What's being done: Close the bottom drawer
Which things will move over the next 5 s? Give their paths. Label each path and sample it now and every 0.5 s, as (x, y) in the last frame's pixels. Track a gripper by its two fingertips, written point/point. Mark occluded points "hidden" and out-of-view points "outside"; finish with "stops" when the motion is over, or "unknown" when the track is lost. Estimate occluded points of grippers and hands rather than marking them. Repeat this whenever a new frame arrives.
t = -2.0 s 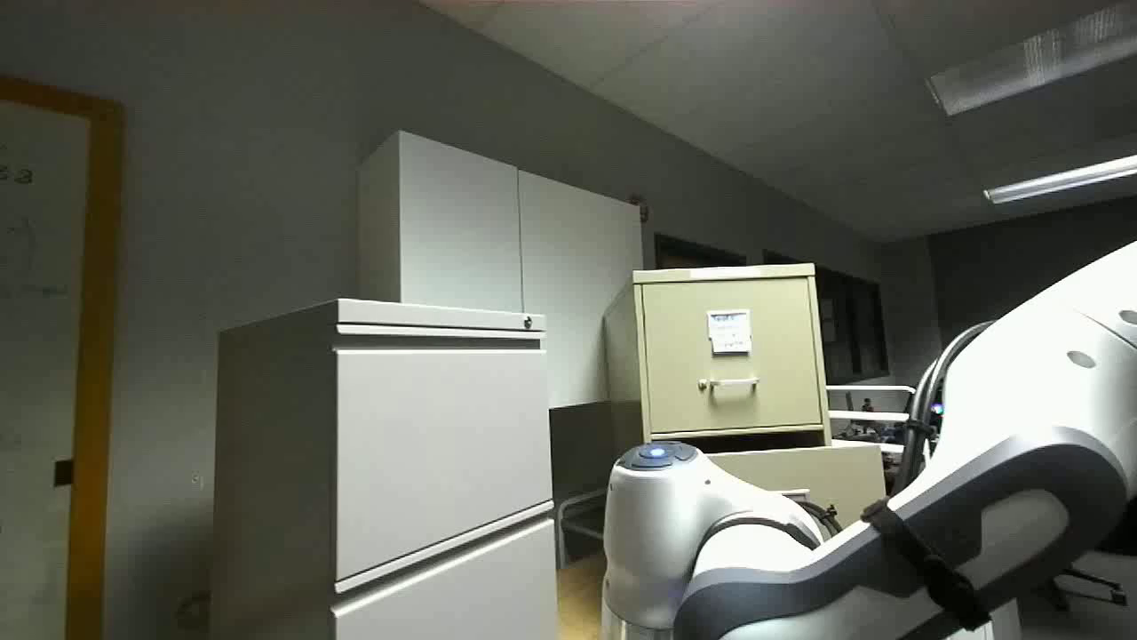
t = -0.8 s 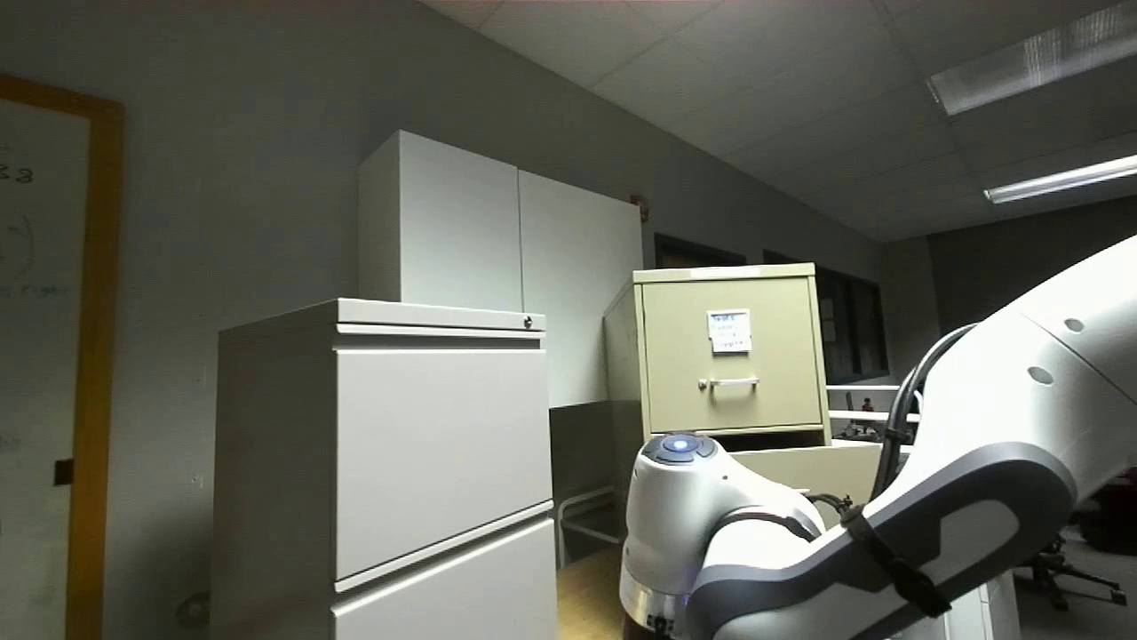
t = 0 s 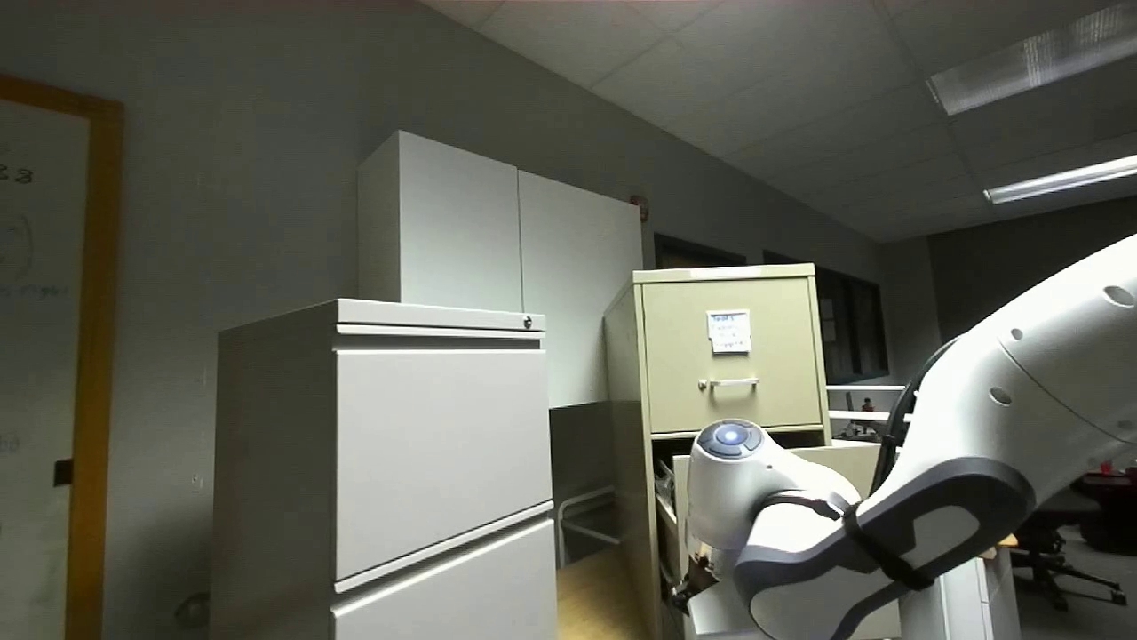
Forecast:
gripper: (717, 629)/(716, 629) (719, 600)/(718, 600) (704, 595)/(702, 594) (700, 594)/(700, 593) (708, 606)/(708, 606) (692, 608)/(690, 607) (675, 576)/(673, 575) (716, 572)/(716, 571) (704, 547)/(704, 546) (693, 556)/(693, 556) (717, 565)/(716, 565)

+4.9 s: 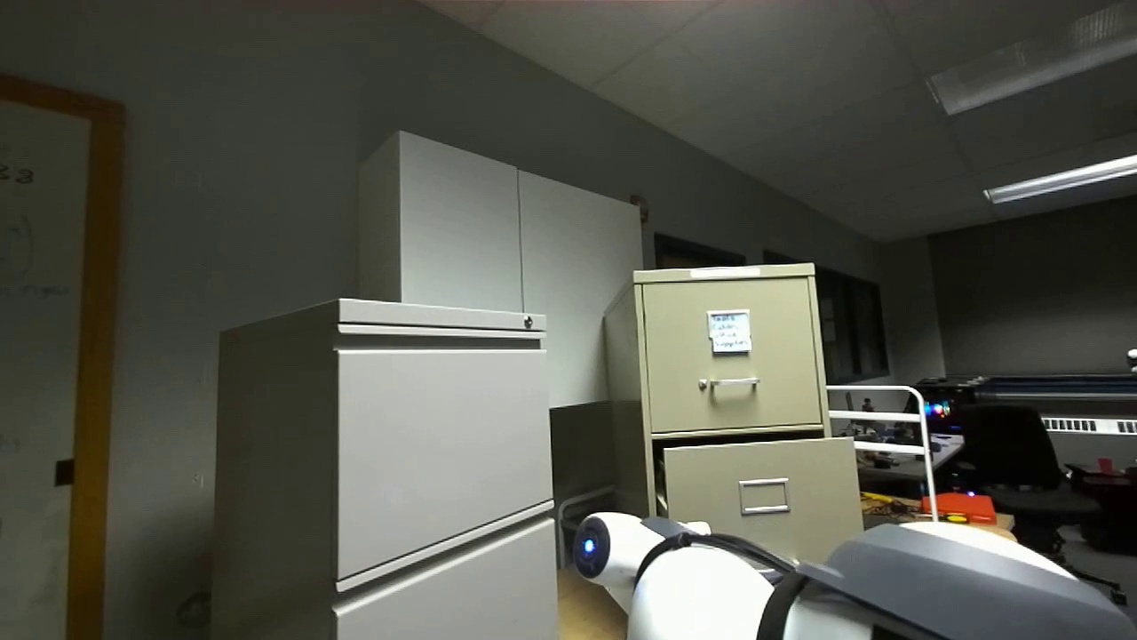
gripper: (717, 565)/(716, 564) (714, 562)/(713, 561) (705, 553)/(705, 553) (684, 490)/(684, 490) (682, 467)/(681, 466) (651, 500)/(651, 500) (643, 493)/(642, 493) (640, 488)/(640, 488) (658, 508)/(658, 508) (726, 535)/(726, 535) (726, 538)/(726, 537)

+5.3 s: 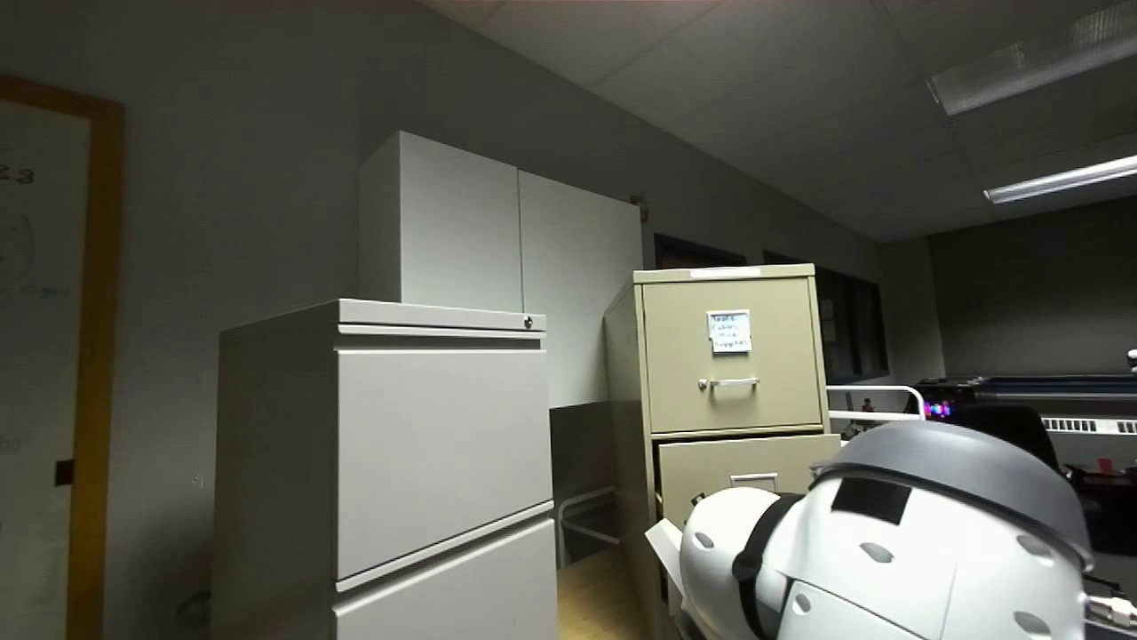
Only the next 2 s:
gripper: (722, 533)/(722, 533) (719, 529)/(719, 529) (718, 527)/(717, 526) (717, 526)/(717, 526) (675, 543)/(675, 543)

